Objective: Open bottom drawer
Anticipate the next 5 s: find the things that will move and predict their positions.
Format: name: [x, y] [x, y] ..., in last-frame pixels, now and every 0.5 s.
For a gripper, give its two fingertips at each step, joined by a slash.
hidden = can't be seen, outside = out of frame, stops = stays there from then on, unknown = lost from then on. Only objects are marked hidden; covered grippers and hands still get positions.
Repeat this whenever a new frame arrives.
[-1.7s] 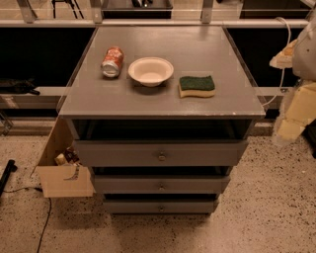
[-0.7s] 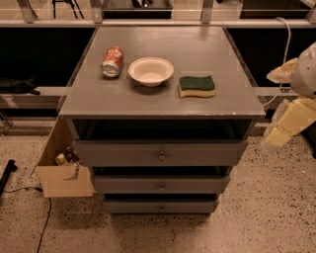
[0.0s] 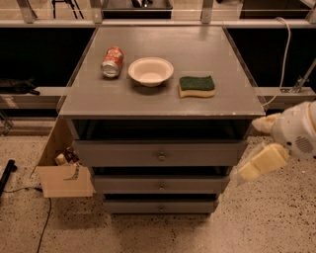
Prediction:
robot gripper with yellow fingers: [236, 179]/[253, 124] [226, 189]/[248, 142] [216, 199]/[244, 161] [207, 206]/[238, 176] [197, 208]/[229, 186] [195, 207]/[227, 187] [191, 205]/[220, 190] [185, 208]/[217, 196] [182, 214]/[215, 199] [179, 217]/[215, 200] [176, 214]/[211, 197]

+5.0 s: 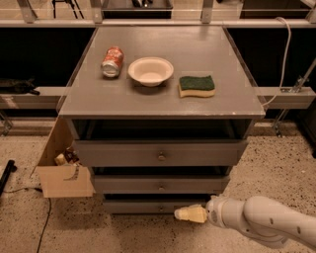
robot gripper with yellow fingers: [176, 214]/[211, 197] [171, 209]/[202, 194] [170, 209]/[201, 195] [173, 212]/[206, 197] [181, 216]/[215, 203] [186, 208]/[217, 197] [187, 208]/[216, 198] [185, 211]/[214, 201] [183, 214]/[212, 202] stops

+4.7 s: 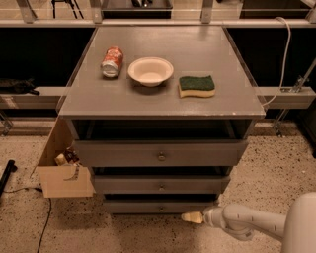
robot gripper with yellow fingers: [182, 216]/[213, 204] [182, 215]/[213, 204] [182, 214]/[213, 203] [181, 213]/[213, 202] [180, 213]/[212, 197] [182, 215]/[214, 198] [183, 215]/[213, 196] [184, 213]/[210, 193] [185, 213]/[209, 193] stops

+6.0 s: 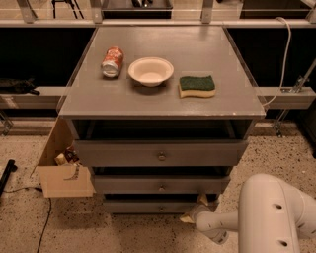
grey bottom drawer: [161, 204] [161, 204] [161, 204] [161, 204] [161, 205] [161, 206] [161, 207] [161, 209] stops
robot gripper with yellow fingers: [180, 218]/[203, 193] [181, 218]/[202, 193] [181, 217]/[201, 194] [184, 211]/[198, 195] [185, 210]/[197, 196] [185, 212]/[196, 197] [186, 214]/[197, 199] [186, 218]/[197, 203] [186, 221]/[198, 205] stops

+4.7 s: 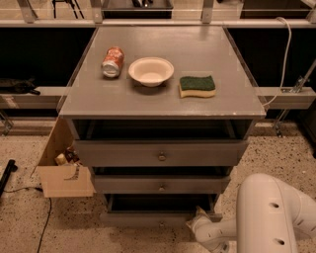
grey bottom drawer: [161, 211] [161, 211] [161, 213] [161, 216] [161, 216] [161, 218] [161, 219] [162, 220] stops
robot gripper with yellow fingers: [187, 223]/[198, 207] [187, 223]/[198, 207] [187, 227]/[198, 210] [187, 231]/[199, 214] [187, 233]/[199, 215] [188, 235]/[200, 218] [188, 240]/[200, 222] [188, 241]/[201, 223] [188, 243]/[201, 225] stops

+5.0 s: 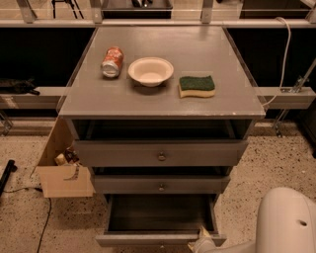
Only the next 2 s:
robot gripper with yellow fingers: [188, 244]/[202, 227] [188, 244]/[202, 227] [188, 244]/[202, 227] [187, 246]/[204, 226] [184, 251]/[210, 224]

